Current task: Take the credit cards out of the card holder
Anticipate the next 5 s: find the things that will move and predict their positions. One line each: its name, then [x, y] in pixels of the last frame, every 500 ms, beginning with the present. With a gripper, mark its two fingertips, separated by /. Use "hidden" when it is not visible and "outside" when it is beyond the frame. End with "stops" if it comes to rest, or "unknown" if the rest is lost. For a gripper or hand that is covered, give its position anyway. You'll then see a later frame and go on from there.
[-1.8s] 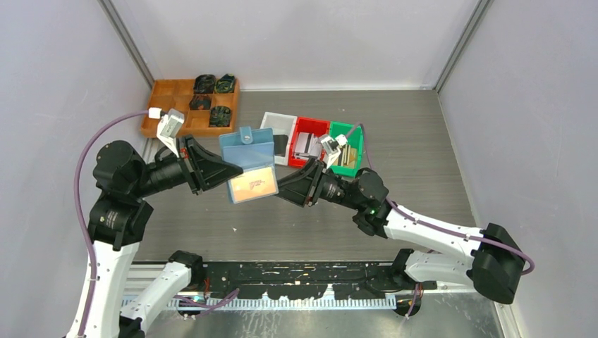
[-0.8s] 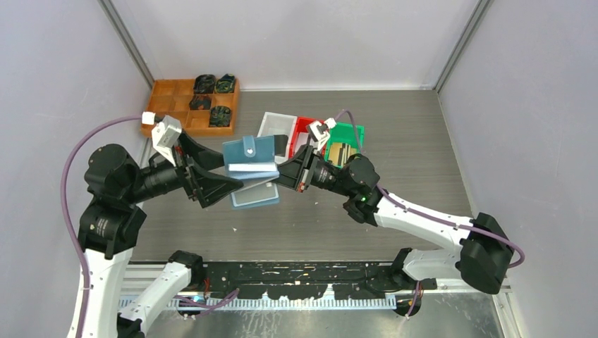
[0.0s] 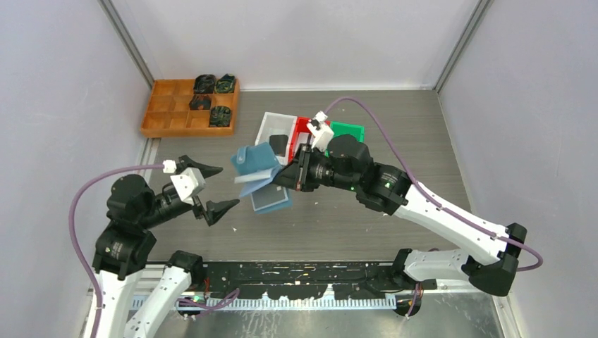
blue card holder: [261, 177] [253, 183] [260, 196] [246, 192] [244, 202] [247, 217] [252, 222] [256, 221] [260, 200] [249, 175] [258, 172]
gold card with black stripe: hidden [249, 189] hidden hidden [241, 201] [240, 216] [242, 222] [243, 219] [248, 198] [241, 175] [249, 174]
robot's left gripper: [224, 168]/[240, 197] [221, 171]/[241, 200] [232, 188]/[244, 219] [224, 176]/[243, 205] [208, 167]/[233, 194] [235, 186]/[243, 219] [241, 203]/[242, 217] [243, 212]/[243, 214] [248, 191]/[248, 193] [239, 173]/[240, 173] [247, 169]/[247, 169]
robot's right gripper: [272, 180]/[273, 180] [264, 186]/[266, 185] [271, 194]/[273, 193] [254, 190]/[256, 189] [255, 203]/[257, 202] [256, 217]/[257, 215] [260, 222]/[261, 220] [261, 220]/[262, 218] [263, 194]/[274, 182] [267, 161]/[273, 160] [254, 169]/[258, 171]

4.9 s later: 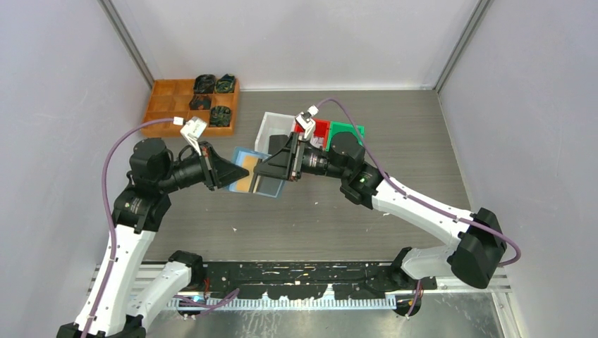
gold card with black stripe: [249, 174] [251, 172] [254, 171] [256, 171] [261, 172] [268, 171] [298, 164] [328, 158] [342, 156] stops
robot's right gripper: [254, 169]/[258, 171] [259, 176]/[263, 178] [257, 175]/[259, 177] [258, 174]/[258, 174] [263, 177]/[263, 177] [273, 174]/[273, 174] [318, 157]/[318, 157] [354, 162]/[355, 162] [346, 148]/[347, 148] [335, 147]/[343, 149] [327, 132]/[347, 139]

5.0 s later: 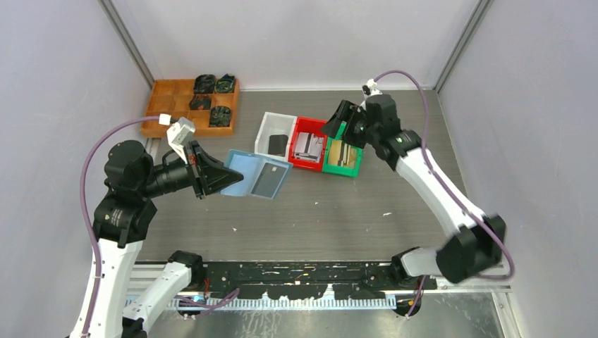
robot's right gripper: [321, 131]/[340, 138] [293, 182]/[297, 177] [300, 197]/[302, 189] [295, 186]/[295, 182] [295, 181]/[295, 178] [294, 178]/[295, 174] [287, 180]/[290, 173] [286, 169]/[294, 165] [286, 188]/[289, 179] [281, 180]/[285, 171] [299, 192]/[301, 178]

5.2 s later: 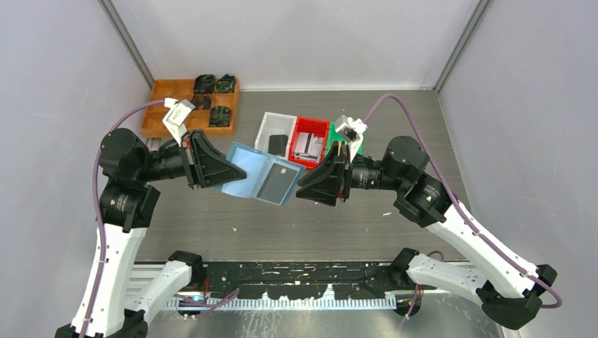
robot's right gripper: [297, 191]/[298, 181] [299, 188]/[303, 172] [295, 187]/[297, 175] [295, 192]/[297, 177] [292, 188]/[293, 177] [288, 185]/[290, 173] [286, 184]/[288, 171] [281, 164]/[289, 159] [274, 184]/[282, 171] [268, 187]/[275, 169] [262, 202]/[264, 181]

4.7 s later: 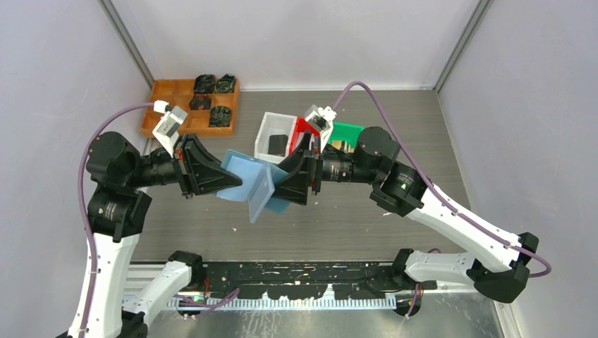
robot's left gripper: [243, 175]/[243, 176] [243, 174]/[243, 176] [243, 174]/[243, 176] [243, 174]/[243, 175] [243, 173]/[242, 175] [242, 173]/[242, 175] [242, 172]/[242, 174] [243, 168]/[243, 169] [243, 169]/[243, 170] [242, 171]/[242, 173] [240, 165]/[242, 190]
robot's right gripper: [265, 191]/[270, 173] [262, 203]/[263, 184] [261, 192]/[265, 177] [259, 200]/[262, 182] [258, 204]/[261, 185] [259, 208]/[260, 188] [258, 199]/[261, 185] [260, 185]/[267, 174] [268, 173]/[275, 167] [257, 184]/[265, 174] [256, 182]/[257, 181]

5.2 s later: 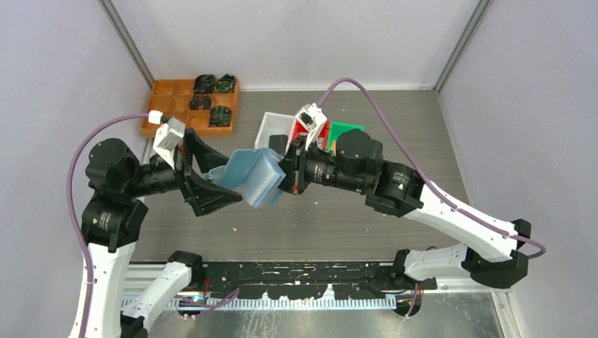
blue card holder: [249, 177] [229, 177] [223, 183] [253, 203] [249, 206] [249, 200] [254, 201] [253, 196] [255, 188] [255, 176] [255, 173]
robot's left gripper: [239, 163]/[243, 193] [230, 167]/[245, 197] [228, 173]/[240, 189] [244, 194]/[244, 204] [243, 201]/[242, 205] [246, 191]/[243, 206] [247, 191]/[246, 200] [247, 195]/[246, 201] [249, 191]/[249, 193] [246, 181]/[247, 183] [248, 180]/[249, 182]
robot's right gripper: [259, 177]/[260, 175] [251, 172]/[253, 171] [251, 183]/[253, 181] [266, 213]/[267, 211] [259, 215]/[259, 213] [260, 206]/[261, 204] [264, 208]/[265, 206] [262, 204]/[263, 202] [267, 191]/[278, 179] [282, 163]/[287, 159] [260, 170]/[263, 170]

